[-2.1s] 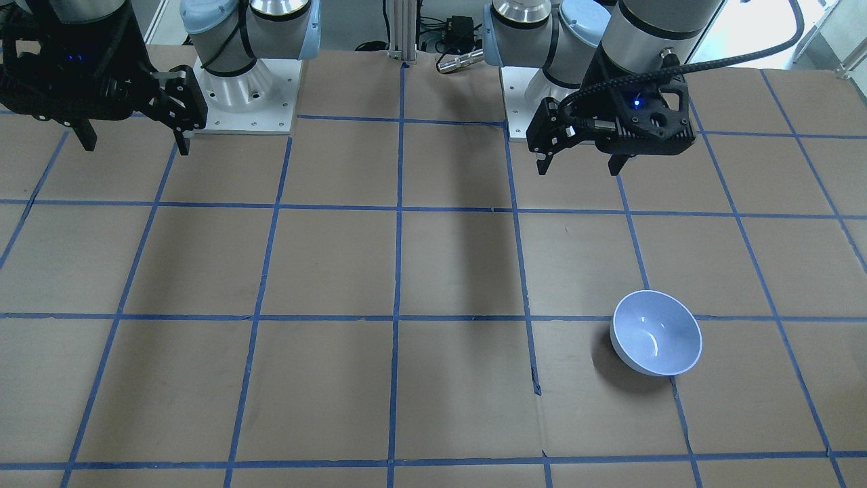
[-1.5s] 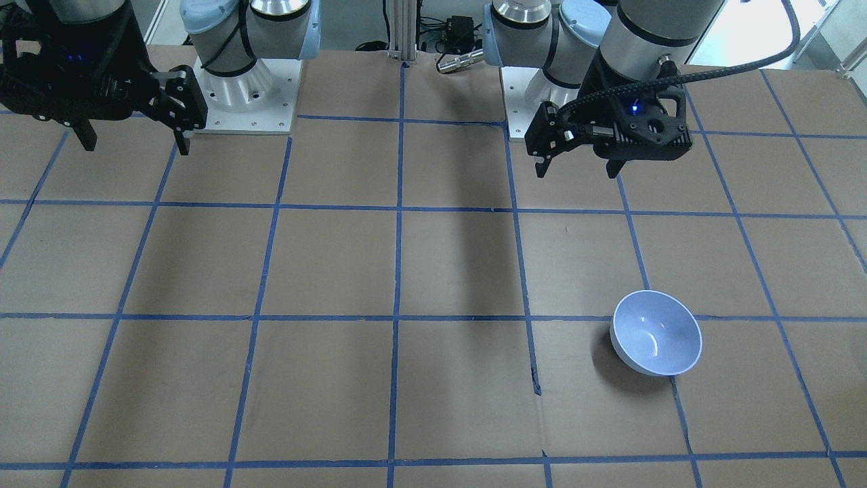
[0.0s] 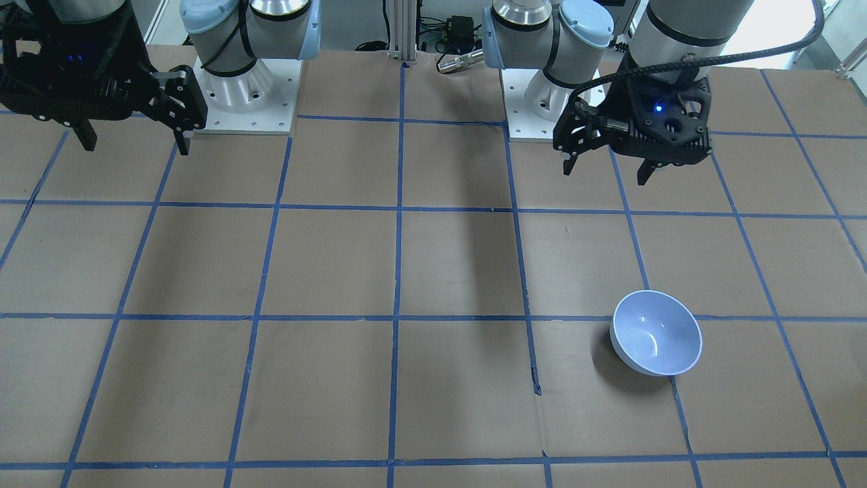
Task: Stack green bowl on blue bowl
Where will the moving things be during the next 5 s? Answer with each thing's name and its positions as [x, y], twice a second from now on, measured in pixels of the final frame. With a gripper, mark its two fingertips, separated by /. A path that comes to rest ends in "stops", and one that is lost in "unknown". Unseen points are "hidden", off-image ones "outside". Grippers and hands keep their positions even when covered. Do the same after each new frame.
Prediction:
robot's left gripper: [636, 181]/[569, 172] [728, 206]/[663, 187] [818, 232]/[758, 207] outside/[829, 237] outside outside outside outside outside outside outside

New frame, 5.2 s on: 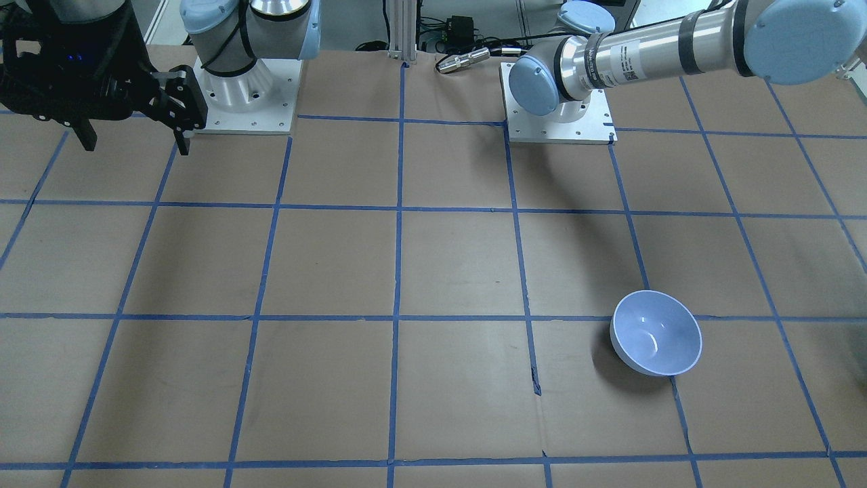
green bowl: hidden hidden hidden hidden hidden hidden hidden [828, 362] [758, 332] [697, 314] [675, 315]
robot's left gripper: outside outside outside outside outside outside outside [789, 316]/[788, 313] [714, 284]/[713, 281] [666, 278]/[665, 276] [656, 279]/[655, 276]

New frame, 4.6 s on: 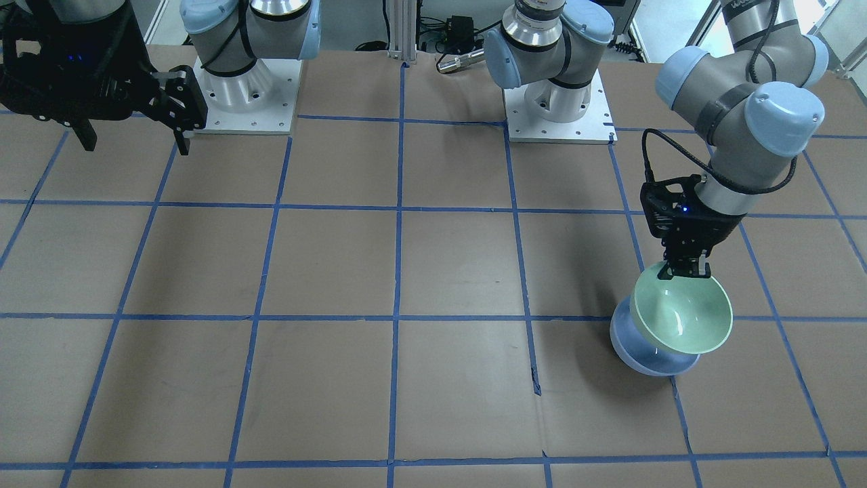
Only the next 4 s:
green bowl: [681, 309] [673, 317] [664, 325] stops
robot's left gripper: [661, 277]/[660, 275] [659, 282]/[658, 280] [664, 291]/[660, 279] [678, 298]/[658, 258] [676, 284]/[641, 241] [658, 264]/[611, 223] [632, 231]/[574, 203] [621, 189]/[557, 175] [614, 164]/[549, 156]

